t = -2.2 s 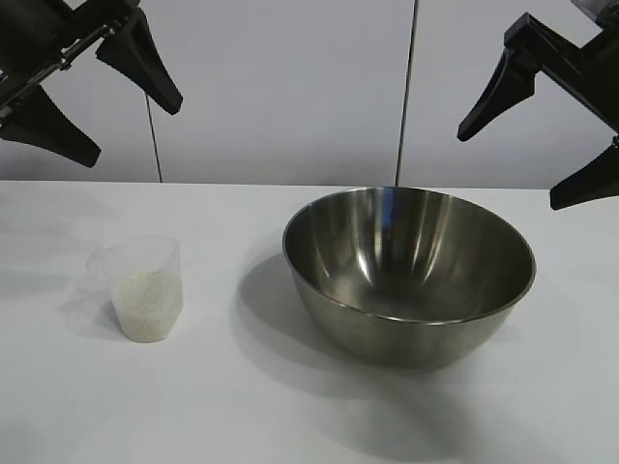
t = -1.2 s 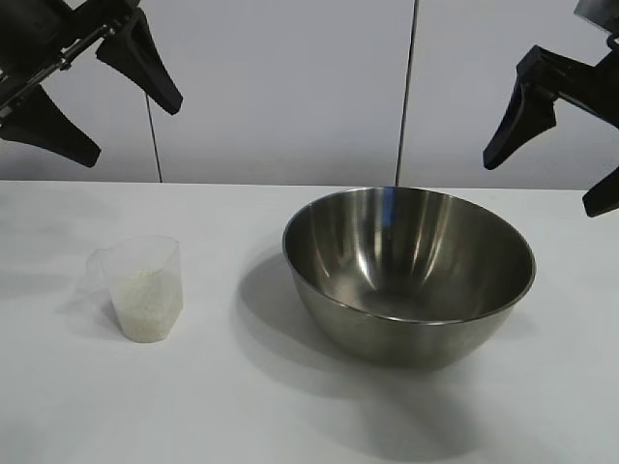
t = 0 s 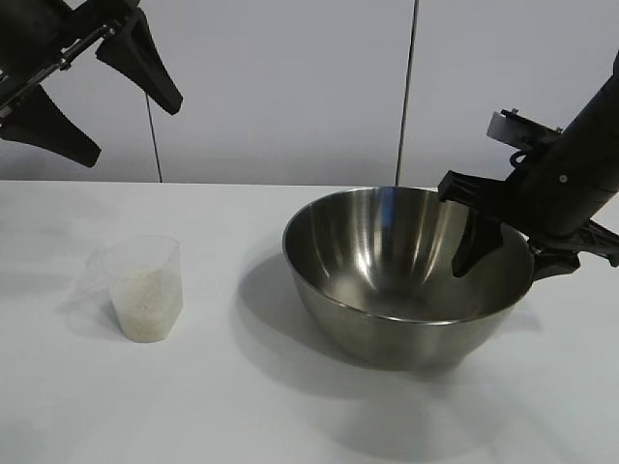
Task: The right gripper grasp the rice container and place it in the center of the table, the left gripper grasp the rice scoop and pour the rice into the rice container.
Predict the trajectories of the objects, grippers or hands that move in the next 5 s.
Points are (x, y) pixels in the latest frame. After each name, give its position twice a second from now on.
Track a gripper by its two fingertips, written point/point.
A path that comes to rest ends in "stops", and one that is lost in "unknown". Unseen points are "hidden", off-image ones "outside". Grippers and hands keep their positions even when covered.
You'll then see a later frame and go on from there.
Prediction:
stainless steel bowl: (409, 276) (393, 285) (447, 225) (399, 255) (352, 285) (346, 300) stops
right gripper: (458, 273)/(527, 280) (481, 290)/(498, 294) (533, 236)/(549, 241) (489, 261)/(506, 265) (446, 285)/(462, 290) (437, 297)/(459, 300) (420, 268)/(473, 280) (464, 187)/(544, 202) (550, 126)/(617, 130) outside outside

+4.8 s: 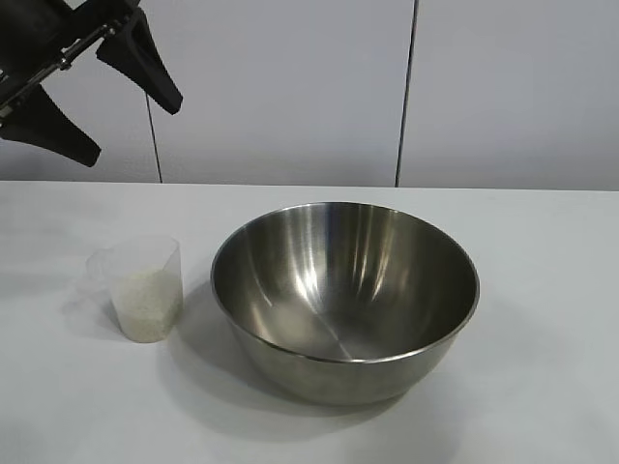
left gripper: (177, 109)/(95, 161) (177, 109)/(95, 161) (177, 109)/(95, 161) (172, 71)/(92, 117) (93, 44)/(87, 61) (15, 135)/(20, 144) (22, 237)/(32, 245) (50, 287)/(70, 295) (73, 290)/(96, 298) (88, 285)/(109, 294) (94, 274)/(112, 281)

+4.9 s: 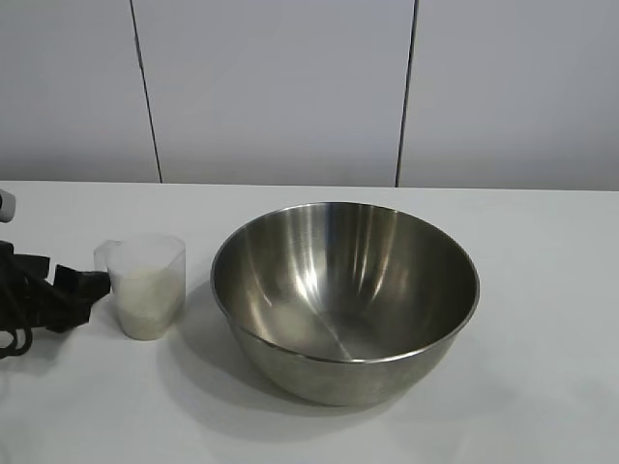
stainless steel bowl: (345, 303) (345, 303) (345, 303) (345, 303) (348, 303) (353, 304) stops
clear plastic measuring cup: (145, 284) (153, 282) (171, 287) (180, 286) (188, 289) (193, 292) (196, 294) (188, 289) (179, 271) (168, 206) (231, 152)
left gripper: (91, 276)/(109, 283) (108, 263)/(126, 267) (118, 268)/(142, 276) (128, 256)/(152, 263) (138, 265)/(161, 274) (148, 277)/(171, 285) (157, 266)/(179, 274) (162, 250)/(174, 260) (157, 237)/(163, 245) (143, 173)/(148, 179) (220, 101)/(226, 111)

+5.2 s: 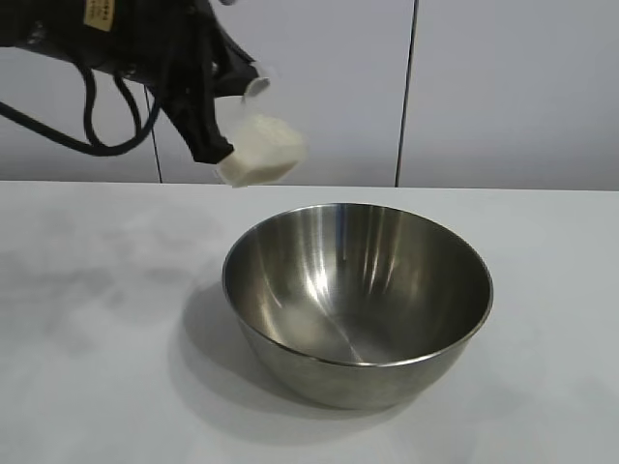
clear plastic measuring cup: (263, 132) (320, 179) (347, 200) (373, 193) (410, 180) (460, 161) (365, 59) (217, 86) (140, 252) (146, 296) (144, 297)
left gripper: (259, 72)/(266, 84) (353, 130)/(347, 143) (405, 165)/(395, 178) (438, 162)/(427, 176) (465, 135)/(455, 150) (494, 86)/(487, 102) (357, 18)/(359, 21) (160, 50)/(167, 61) (101, 227)/(107, 235) (105, 272)/(111, 280) (95, 290)/(100, 300)

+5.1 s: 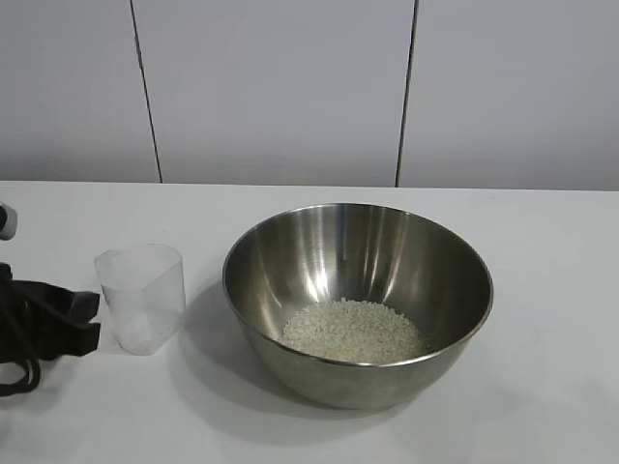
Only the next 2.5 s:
left gripper: (93, 295)/(98, 304) (91, 243)/(104, 251) (103, 186)/(115, 196) outside outside outside

